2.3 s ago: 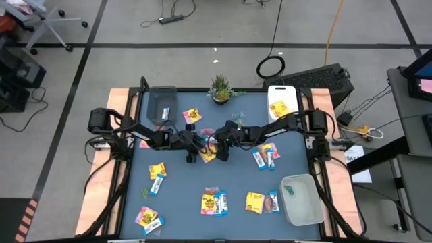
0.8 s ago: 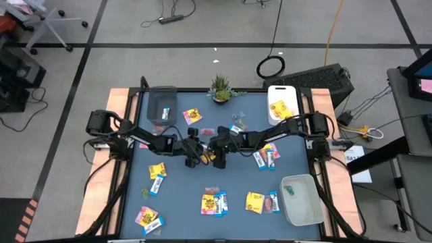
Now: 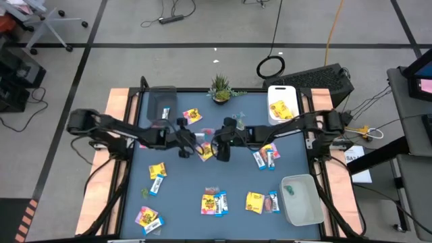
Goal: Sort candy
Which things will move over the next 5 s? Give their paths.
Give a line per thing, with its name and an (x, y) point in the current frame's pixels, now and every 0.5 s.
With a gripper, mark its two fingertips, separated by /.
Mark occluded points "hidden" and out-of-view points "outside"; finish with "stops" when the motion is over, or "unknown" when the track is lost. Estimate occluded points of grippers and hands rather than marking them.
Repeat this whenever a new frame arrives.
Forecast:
red candy in clear wrapper: (208, 132) (208, 132) (208, 132) (208, 132) (208, 132) (208, 132) (208, 132) (208, 132) (219, 147) hidden hidden
robot's left gripper: (195, 133)/(195, 134) (168, 112)/(169, 113) (159, 109)/(160, 110) (158, 107)/(161, 111) (172, 106)/(176, 110) (190, 111)/(193, 116) (193, 109)/(195, 115) stops
robot's right gripper: (213, 143)/(215, 134) (215, 142)/(217, 135) (215, 142)/(217, 135) (216, 142)/(218, 135) (216, 143)/(217, 136) (210, 142)/(211, 136) (208, 134)/(210, 128) (210, 134)/(210, 133) (218, 147)/(218, 147) (258, 170)/(258, 169) (295, 188)/(295, 188)

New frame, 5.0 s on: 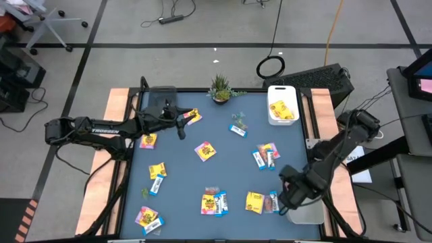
yellow and pink candy packet: (269, 151) (269, 151) (269, 151) (269, 151) hidden hidden (269, 151) (270, 152) (271, 146) hidden (284, 111)
robot's right gripper: (295, 188)/(295, 188) (304, 190)/(305, 189) (296, 182)/(302, 177) (292, 176)/(292, 176) (284, 173)/(285, 170) (271, 156)/(274, 152) (269, 146)/(273, 142) (267, 149)/(272, 145) (268, 142)/(268, 142) (277, 113)/(277, 113) (282, 99)/(282, 99)

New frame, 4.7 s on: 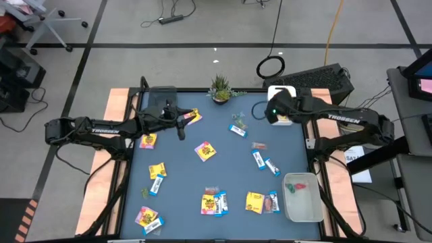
robot's left gripper: (194, 111)/(196, 117) (194, 111)/(196, 117) (193, 112)/(195, 117) (193, 111)/(195, 117) (194, 119)/(196, 125) (184, 141)/(186, 146) (174, 152)/(175, 157) (166, 158)/(167, 163) (155, 175)/(158, 180) (154, 179)/(157, 184) (160, 184)/(161, 187)
robot's right gripper: (283, 103)/(283, 103) (284, 100)/(284, 100) (283, 101)/(285, 101) (271, 99)/(271, 99) (249, 130)/(249, 130) (255, 139)/(255, 139) (259, 135)/(259, 135) (266, 133)/(266, 133) (270, 131)/(270, 131) stops

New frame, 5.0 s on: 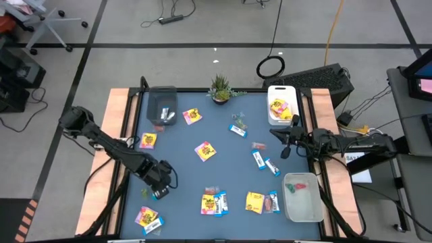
blue and white candy bar: (158, 189) (158, 189) (158, 189) hidden hidden hidden hidden hidden (168, 102) hidden hidden
robot's left gripper: (160, 184)/(161, 187) (160, 183)/(163, 191) (159, 184)/(162, 191) (166, 177)/(166, 179) (174, 145)/(174, 145) (171, 106)/(171, 106) (166, 100)/(166, 100) (166, 94)/(170, 98) (182, 95)/(185, 101) (193, 109)/(195, 115) (191, 107)/(194, 113)

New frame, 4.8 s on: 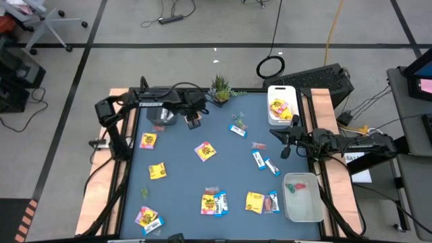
yellow and pink candy packet: (192, 116) (192, 116) (192, 115) (203, 111) (214, 107) (226, 104) (239, 103) (258, 102) (269, 97) (275, 99) (276, 101)
robot's left gripper: (192, 109)/(194, 114) (191, 105)/(194, 114) (190, 104)/(194, 114) (191, 111)/(194, 120) (204, 110)/(204, 110) (224, 107)/(224, 107) (239, 103)/(239, 103) (262, 104)/(262, 104) (268, 97)/(268, 97) (276, 101)/(276, 101) (274, 103)/(274, 103)

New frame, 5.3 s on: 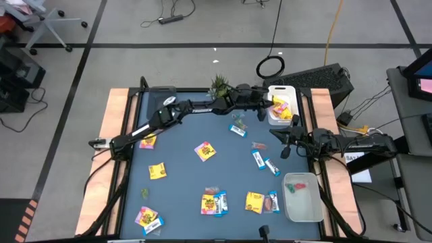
robot's left gripper: (273, 103)/(273, 103) (271, 103)/(272, 103) (273, 101)/(273, 101) (276, 100)/(277, 103) (276, 100)/(277, 105) (275, 104)/(275, 104) (260, 105)/(260, 105) (224, 111)/(224, 111) (202, 127)/(202, 127) (194, 141)/(194, 141) (186, 139)/(186, 139)

